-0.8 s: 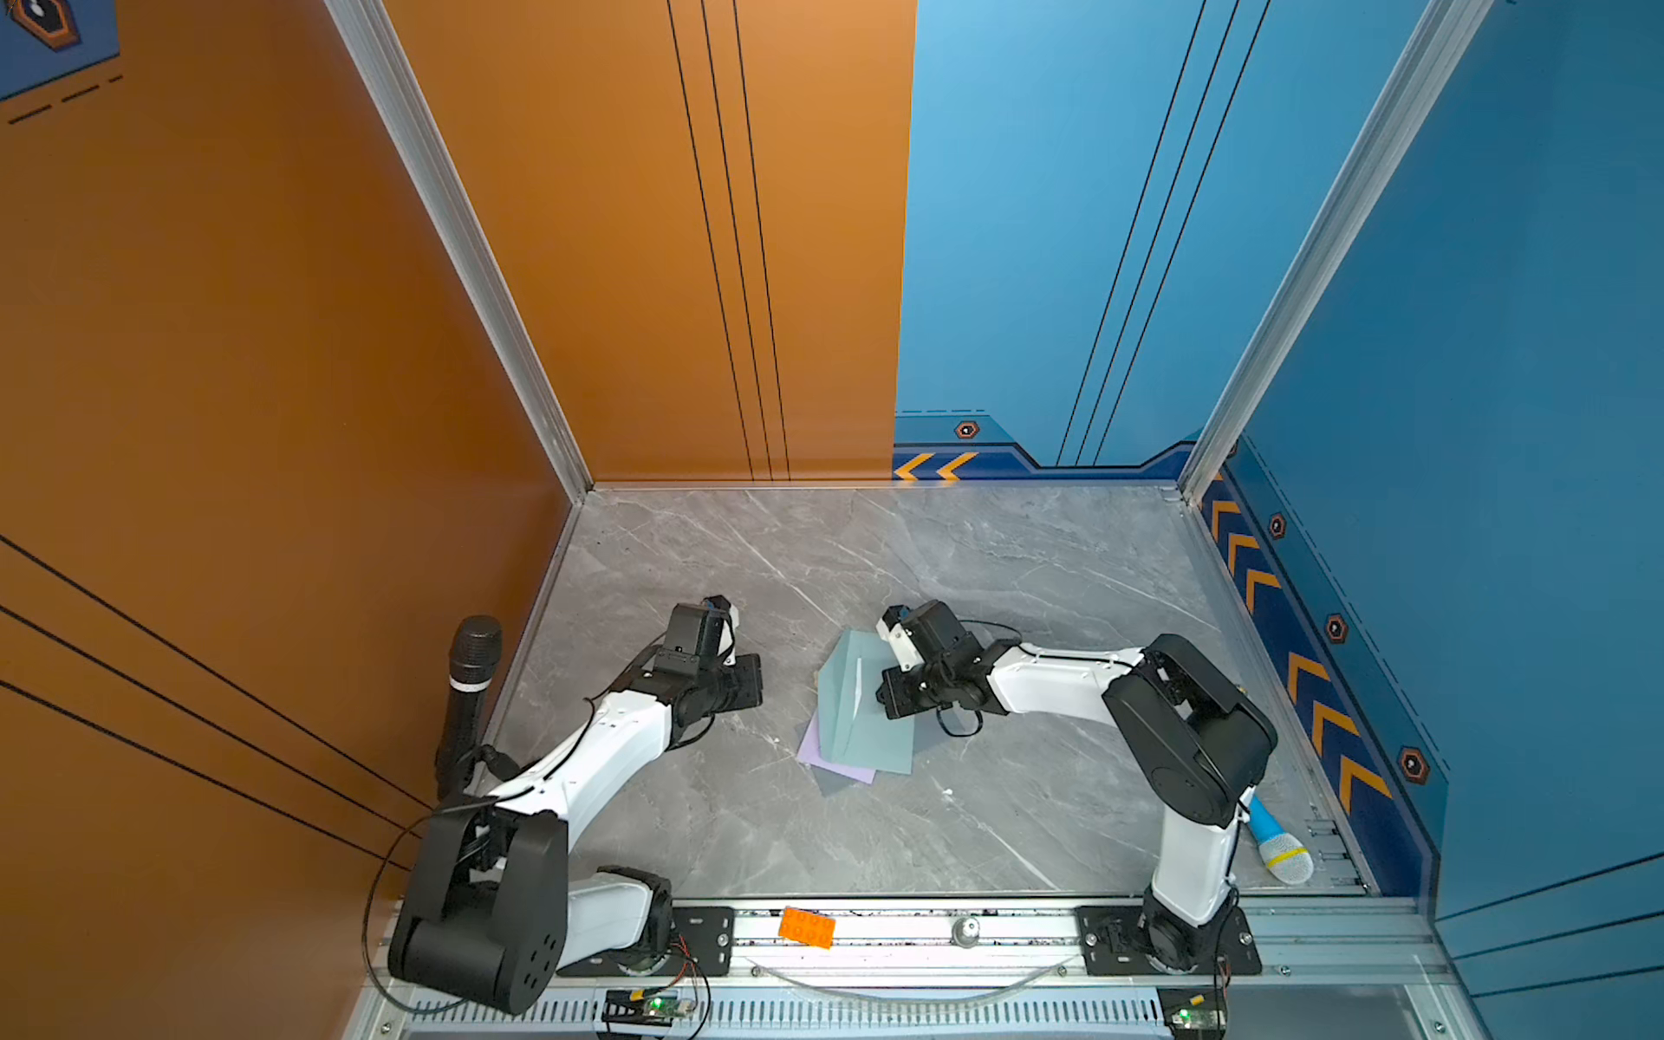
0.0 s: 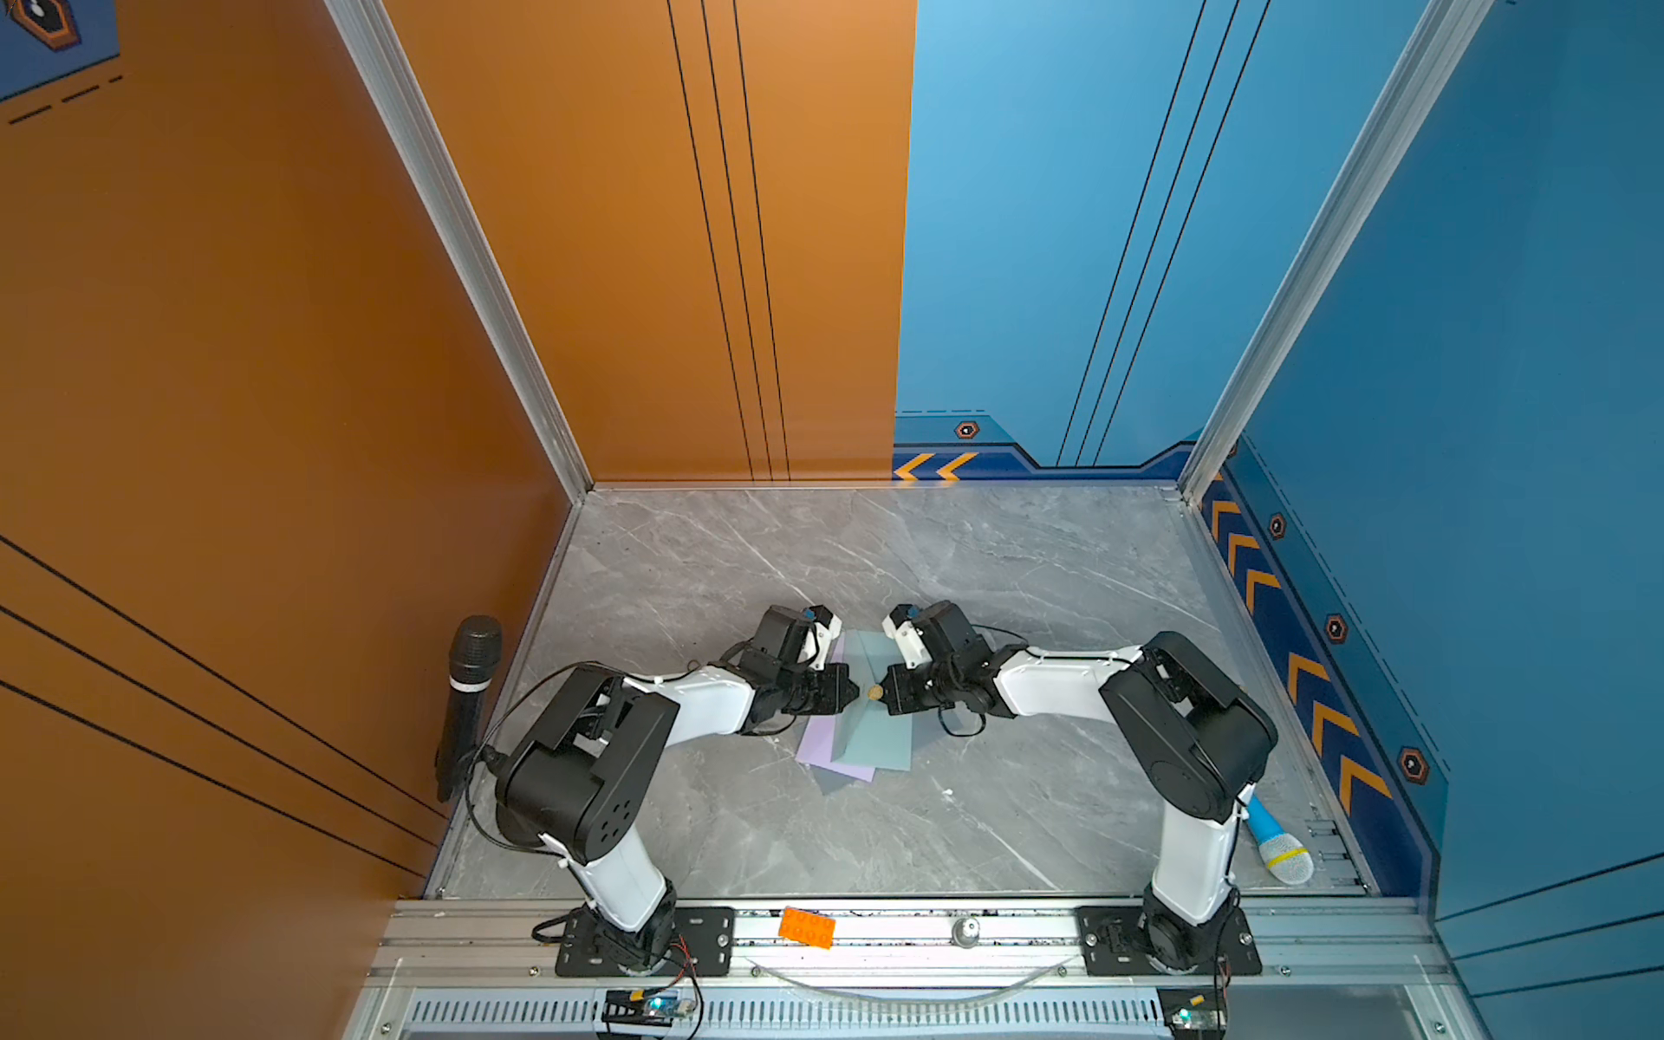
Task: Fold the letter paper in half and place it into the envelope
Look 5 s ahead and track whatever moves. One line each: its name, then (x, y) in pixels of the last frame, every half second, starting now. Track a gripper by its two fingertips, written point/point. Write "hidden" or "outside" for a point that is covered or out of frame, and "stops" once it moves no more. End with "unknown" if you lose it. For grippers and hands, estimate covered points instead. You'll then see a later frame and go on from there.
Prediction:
robot's left gripper: (857, 693)/(858, 693) (868, 691)/(869, 691) (869, 690)/(870, 690) (870, 690)/(872, 690) (870, 690)/(871, 690) (869, 689)/(870, 689) (869, 690)/(870, 690) (866, 693)/(871, 693) (852, 599)/(875, 609) (762, 640)/(821, 668) (696, 652)/(759, 668)
robot's right gripper: (878, 694)/(879, 694) (882, 690)/(882, 690) (894, 658)/(894, 658) (884, 686)/(884, 686) (894, 692)/(894, 692) (864, 703)/(864, 703) (880, 697)/(881, 697) (907, 677)/(907, 677) (961, 612)/(983, 609) (1073, 636)/(1108, 634) (1076, 630)/(1111, 630)

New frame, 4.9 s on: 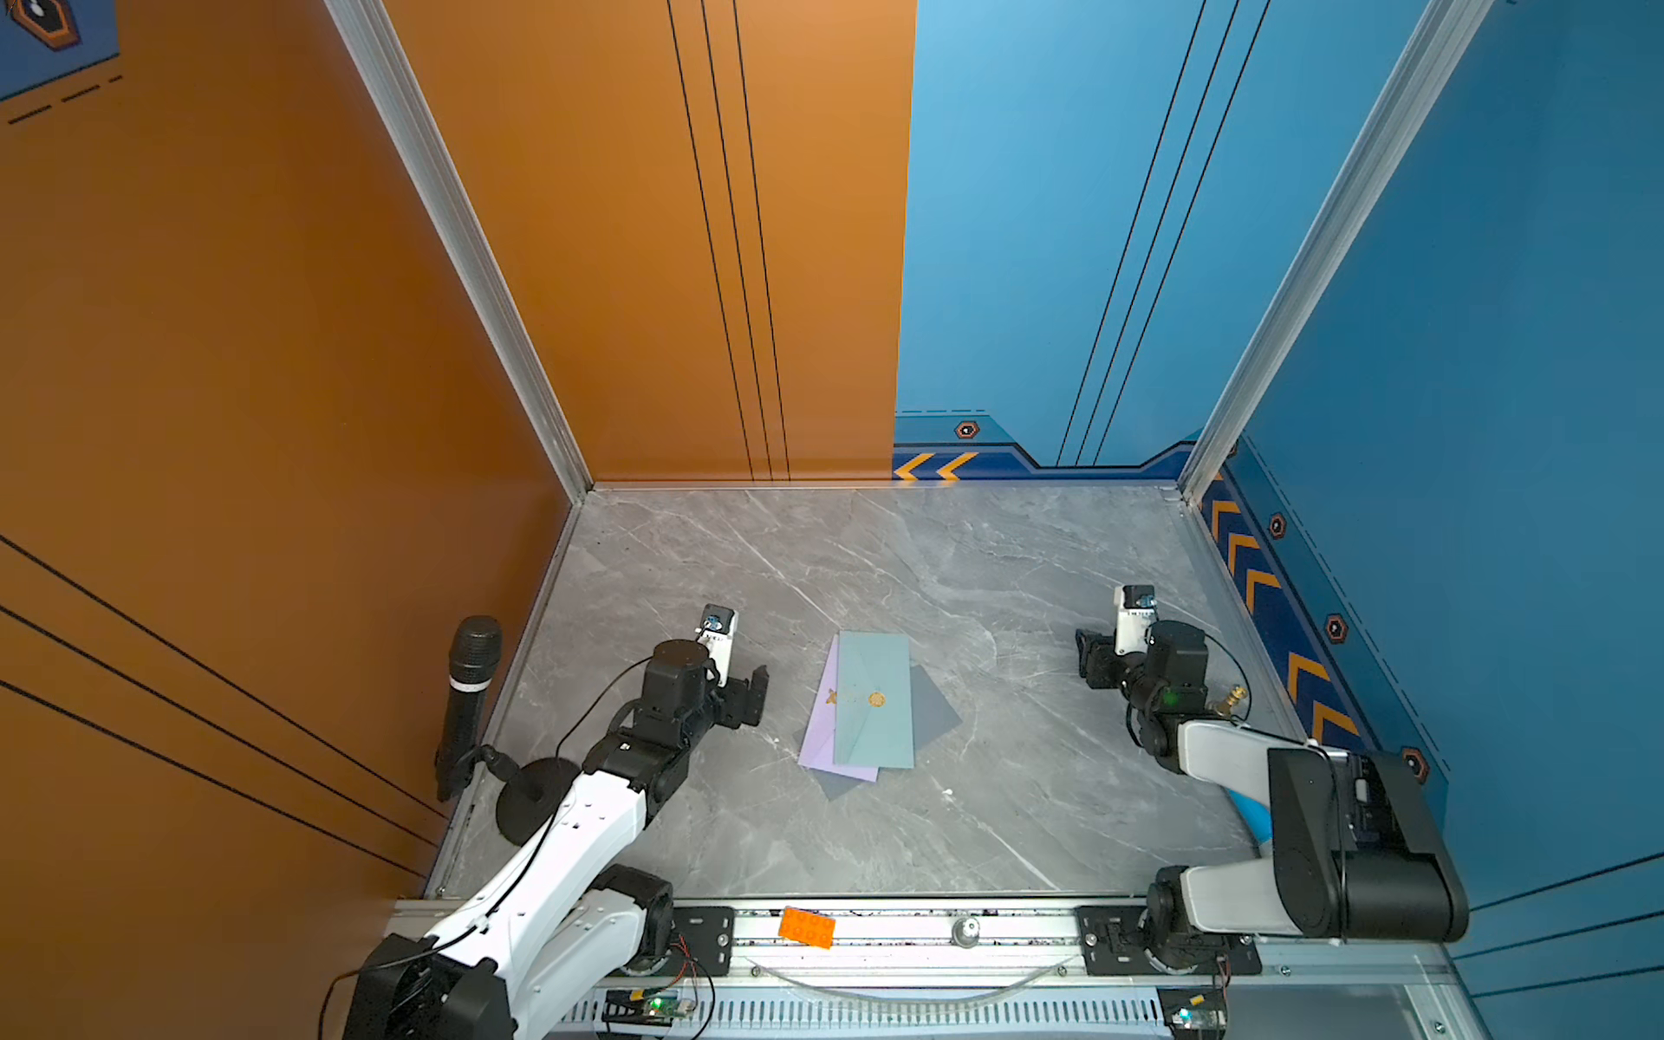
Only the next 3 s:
robot's left gripper: (701, 654)/(763, 670) (688, 649)/(748, 662) (702, 621)/(758, 638) (681, 613)/(737, 623) (677, 616)/(734, 623) stops

